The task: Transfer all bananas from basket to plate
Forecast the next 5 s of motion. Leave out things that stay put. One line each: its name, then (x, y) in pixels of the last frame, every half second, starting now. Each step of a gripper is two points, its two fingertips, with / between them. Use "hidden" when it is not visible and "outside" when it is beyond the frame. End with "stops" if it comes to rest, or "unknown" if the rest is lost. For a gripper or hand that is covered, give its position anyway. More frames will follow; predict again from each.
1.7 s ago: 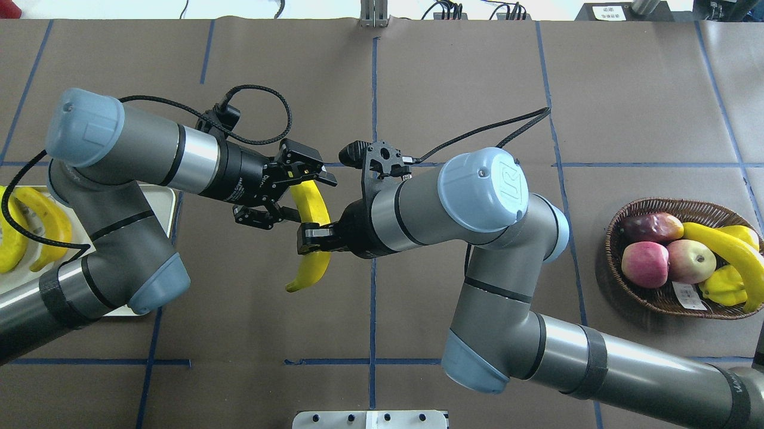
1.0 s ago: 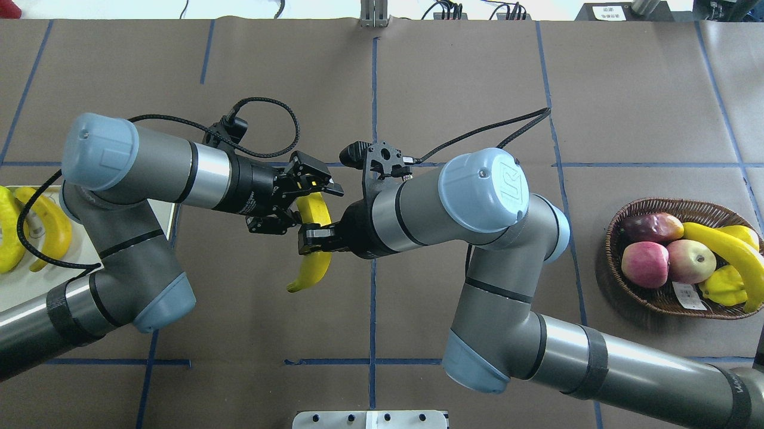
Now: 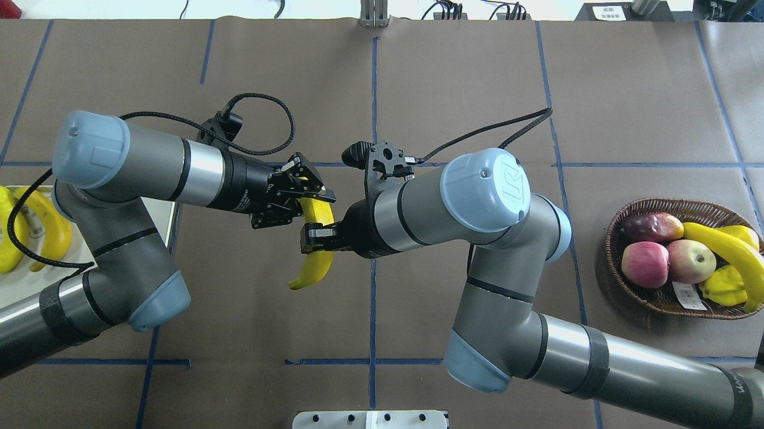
yellow banana: (316, 235) (311, 231) (289, 221) (210, 212) (118, 223) (68, 225) (74, 226) stops
robot's left gripper: (322, 209)/(332, 197) (319, 207)/(329, 195) (292, 198)/(302, 186) (203, 187)/(212, 176) (113, 209)/(124, 199) (62, 203)/(73, 193) (42, 202)/(68, 179) (28, 182)/(59, 150) (56, 169)/(86, 137) (69, 176)/(100, 145) (71, 177)/(101, 146)
robot's right gripper: (306, 248)/(326, 247) (297, 248)/(346, 247) (340, 229)/(389, 233) (432, 192)/(476, 200) (502, 178)/(545, 180) (524, 183)/(567, 183) (526, 183)/(569, 183) (561, 195)/(603, 191) (667, 235)/(706, 217) (752, 269)/outside (756, 269)/outside

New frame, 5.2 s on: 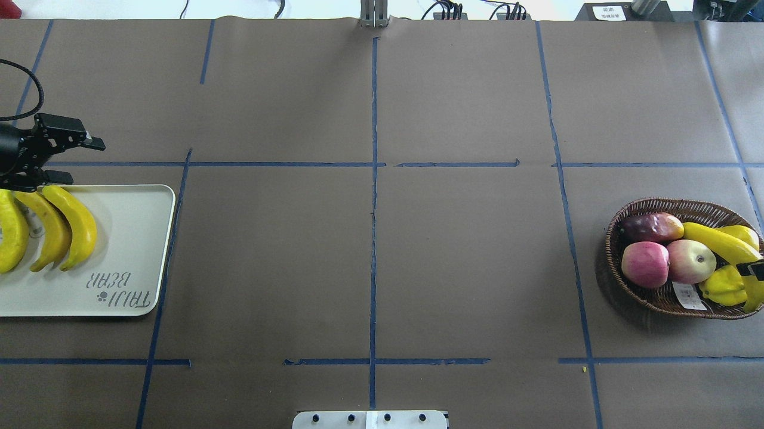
yellow banana: (735, 256) (734, 256) (733, 255) (732, 255) (727, 239) (681, 208) (562, 185) (446, 195) (361, 205) (329, 208) (313, 215)
robot's left gripper: (72, 178)/(102, 147) (74, 179)/(104, 149) (75, 181)/(106, 150) (76, 181)/(107, 151) (80, 182)/(110, 152) (105, 185)/(133, 158) (145, 177)/(172, 149) (206, 184)/(233, 151) (252, 185)/(278, 144) (284, 198)/(312, 156) (299, 205)/(327, 164)
robot's right gripper: (752, 269)/outside (738, 281)/outside (738, 282)/(762, 271) (739, 278)/(755, 271) (738, 263)/(753, 256) (693, 226)/(706, 219) (559, 203)/(573, 199) (435, 214)/(451, 212) (351, 223)/(371, 223) (317, 224)/(338, 225) (303, 233)/(324, 233)

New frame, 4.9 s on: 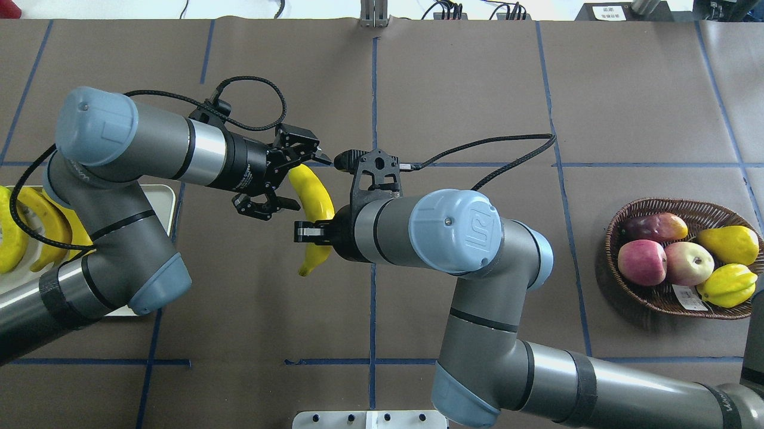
yellow banana: (314, 214) (311, 218) (310, 218) (310, 218) (307, 218) (298, 217) (274, 212) (207, 201) (134, 207) (124, 213) (114, 219)
robot's left gripper: (299, 204)/(327, 163) (302, 206)/(329, 169) (312, 200)/(326, 181) (313, 199)/(324, 184) (310, 199)/(321, 184) (301, 199)/(312, 185) (266, 194)/(277, 180) (198, 180)/(210, 167) (126, 187)/(139, 177) (98, 198)/(112, 189) (86, 201)/(106, 190)
robot's right gripper: (304, 232)/(325, 233) (300, 234)/(321, 234) (299, 234)/(320, 234) (300, 234)/(321, 234) (299, 234)/(346, 234) (365, 220)/(411, 223) (460, 196)/(502, 198) (571, 192)/(609, 186) (664, 191)/(701, 176) (756, 195)/outside outside

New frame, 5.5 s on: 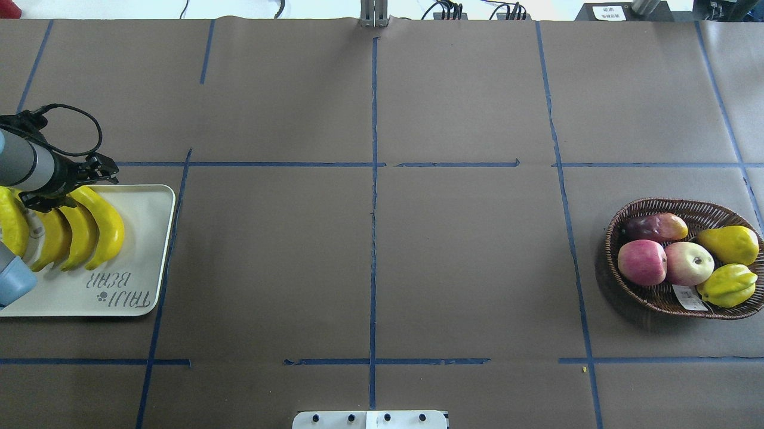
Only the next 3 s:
robot's left gripper: (74, 202)/(111, 182) (42, 210)/(89, 195) outside outside outside outside outside

